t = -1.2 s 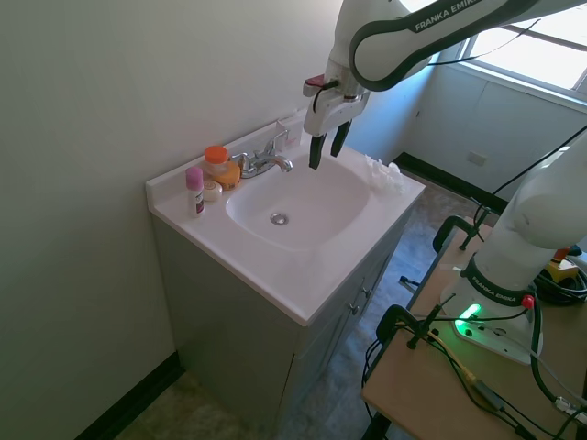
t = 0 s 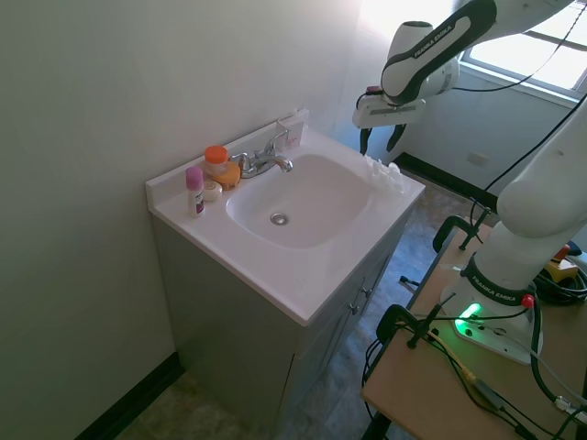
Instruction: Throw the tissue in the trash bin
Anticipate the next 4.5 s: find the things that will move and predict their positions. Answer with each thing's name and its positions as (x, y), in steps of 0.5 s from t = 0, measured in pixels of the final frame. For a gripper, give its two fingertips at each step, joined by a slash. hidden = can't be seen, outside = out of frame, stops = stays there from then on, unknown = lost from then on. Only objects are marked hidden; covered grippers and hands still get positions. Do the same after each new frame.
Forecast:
crumpled white tissue: (385, 175) (385, 175) (384, 176) (377, 174) (373, 169) (375, 140) (377, 130) (367, 151) hidden hidden
gripper: (388, 148)/(365, 152) (386, 168)/(363, 171) (380, 167)/(360, 170) (371, 167)/(361, 169) (367, 163)/(364, 164) (381, 117)/(381, 117) (383, 119)/(383, 119) (373, 140)/(373, 140) (375, 140)/(371, 139) (378, 126)/(366, 124)

